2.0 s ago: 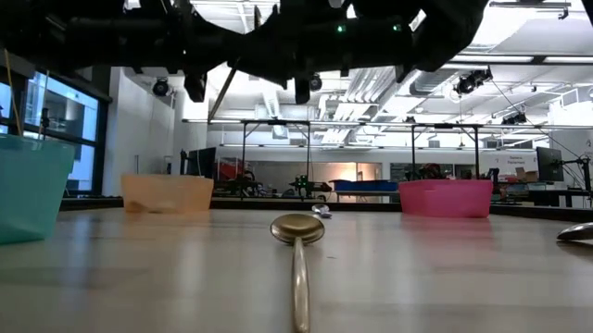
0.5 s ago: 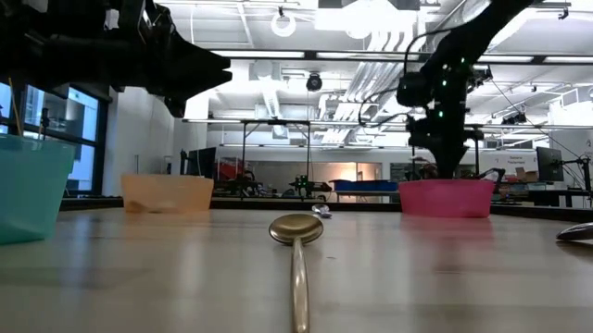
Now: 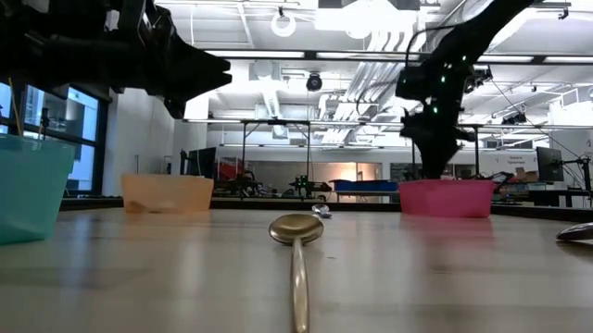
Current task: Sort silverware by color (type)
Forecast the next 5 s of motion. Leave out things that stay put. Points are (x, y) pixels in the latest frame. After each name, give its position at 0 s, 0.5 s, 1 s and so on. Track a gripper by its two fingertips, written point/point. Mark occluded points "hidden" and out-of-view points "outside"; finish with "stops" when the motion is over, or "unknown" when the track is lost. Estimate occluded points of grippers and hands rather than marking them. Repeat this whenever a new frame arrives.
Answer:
gray-handled spoon: (322, 211) (322, 211) (317, 211) (313, 210) (308, 210) (300, 215) stops
robot's left gripper: (231, 77)/(229, 66) (230, 80)/(229, 72) (230, 83)/(228, 75) (226, 87)/(224, 79) (208, 113)/(207, 105) (205, 175)/(206, 168) (234, 206)/(238, 202) (248, 218)/(256, 208) (246, 223)/(248, 220) (243, 225)/(247, 217) (234, 233)/(240, 220)
robot's right gripper: (427, 178)/(434, 178) (333, 159)/(345, 165) (319, 207)/(333, 210) (334, 221)/(335, 221) (303, 206)/(303, 206) (293, 199)/(293, 199) (293, 201)/(293, 201) (295, 205)/(295, 205) stops

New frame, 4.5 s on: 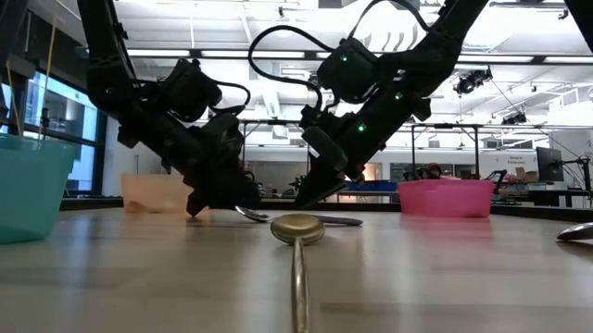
gray-handled spoon: (298, 218) (297, 218) (296, 218) (296, 218) (296, 218) (296, 218) (296, 218) (294, 212) (206, 158) hidden hidden
robot's left gripper: (243, 225)/(247, 217) (234, 233)/(240, 220) (228, 232)/(234, 219) (201, 232)/(209, 218) (221, 226)/(230, 212) (220, 230)/(229, 214) (220, 234)/(227, 223) (224, 230)/(225, 230) (189, 198)/(189, 198) (14, 48)/(14, 48) outside
robot's right gripper: (295, 207)/(295, 207) (296, 207)/(296, 207) (298, 211)/(298, 211) (302, 211)/(302, 211) (299, 208)/(299, 208) (299, 208)/(299, 208) (299, 208)/(299, 208) (299, 208)/(299, 208) (318, 163)/(318, 163) (319, 147)/(319, 147) (320, 148)/(320, 148)

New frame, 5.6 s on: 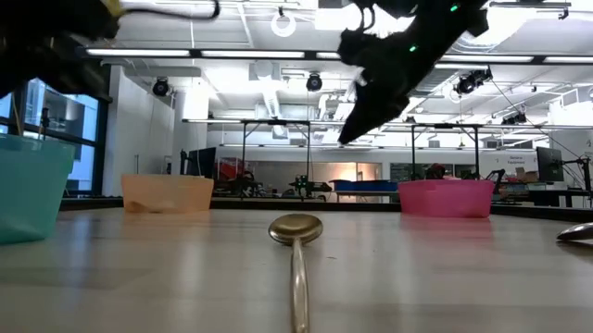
orange-handled spoon: (580, 232) (580, 232) (580, 232) (525, 219) (457, 191) (334, 108) (258, 58) (255, 56) (240, 65) (180, 116) (199, 115)
robot's left gripper: outside (125, 40)/(105, 22) (166, 49)/(153, 34) (187, 61)/(178, 49) (194, 53)/(186, 41) (203, 99)/(194, 85) (263, 67)/(260, 49) (272, 37)/(271, 34) (261, 70)/(261, 70) (178, 126)/(178, 125) (213, 116)/(214, 115)
robot's right gripper: (336, 143)/(336, 143) (504, 161)/(506, 162) outside outside (387, 189)/(387, 189) (258, 94)/(258, 94) (240, 20)/(240, 20) (240, 12)/(240, 12) (270, 26)/(273, 34) (340, 59)/(341, 59) (343, 79)/(343, 79)

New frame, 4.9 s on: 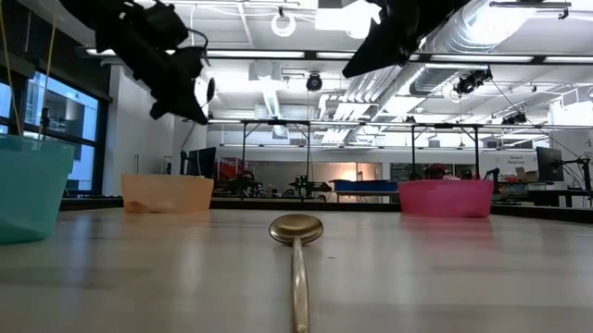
orange-handled spoon: (197, 117) (200, 105) (174, 92) (82, 70) (48, 68) (23, 115) (15, 167) (14, 188) stops
robot's left gripper: (204, 124)/(204, 124) (214, 113)/(215, 112) (190, 99)/(190, 99) (110, 79)/(110, 79) (32, 94)/(32, 94) outside outside outside outside outside outside
robot's right gripper: (344, 74)/(344, 74) (330, 80)/(330, 80) (307, 101)/(307, 101) (292, 95)/(292, 95) (277, 99)/(277, 99) (280, 102)/(280, 102) (280, 102)/(280, 102) (280, 102)/(280, 102) (282, 104)/(282, 104) (285, 109)/(285, 109) (285, 110)/(285, 110)

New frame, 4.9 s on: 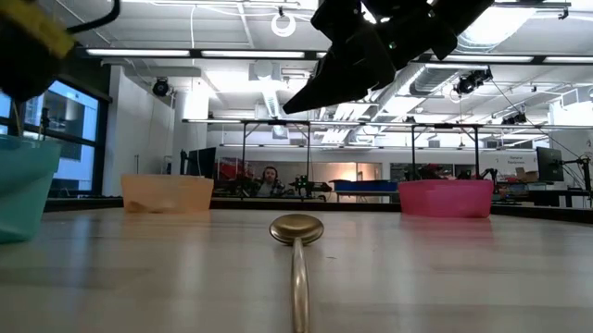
gray-handled spoon: hidden (70, 98) (105, 132) (141, 165) (168, 193) (162, 199) (157, 204) stops
robot's left gripper: outside (72, 111)/(73, 109) (167, 135)/(168, 135) (179, 169)/(181, 169) (192, 166)/(198, 165) (203, 122)/(206, 119) (198, 96)/(198, 94) (198, 86)/(198, 86) (190, 56)/(190, 56) (167, 36)/(167, 36) (138, 7)/(138, 7)
robot's right gripper: (285, 109)/(285, 109) (277, 118)/(277, 118) (271, 124)/(271, 124) (271, 124)/(271, 124) (277, 135)/(277, 135) (293, 155)/(293, 155) (320, 171)/(320, 172) (320, 166)/(327, 173) (320, 72)/(322, 74) (338, 100)/(365, 119) (310, 191)/(347, 208)

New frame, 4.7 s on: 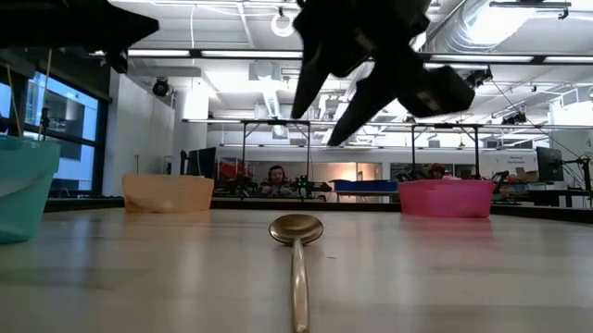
gold spoon: (298, 265) (316, 267) (333, 269) (350, 272) (368, 218) (387, 164) (397, 131) hidden hidden hidden hidden
robot's left gripper: (161, 27)/(161, 27) outside (137, 25)/(137, 25) (155, 64)/(155, 64) (156, 77)/(156, 77) (158, 89)/(158, 89) stops
robot's right gripper: (304, 113)/(334, 136) (302, 207)/(340, 221) (288, 251)/(320, 257) (306, 257)/(307, 257) (286, 179)/(286, 179) (378, 114)/(378, 114) (408, 163)/(408, 163) (426, 197)/(426, 197) (397, 162)/(401, 162) (321, 115)/(321, 115) (375, 106)/(375, 106)

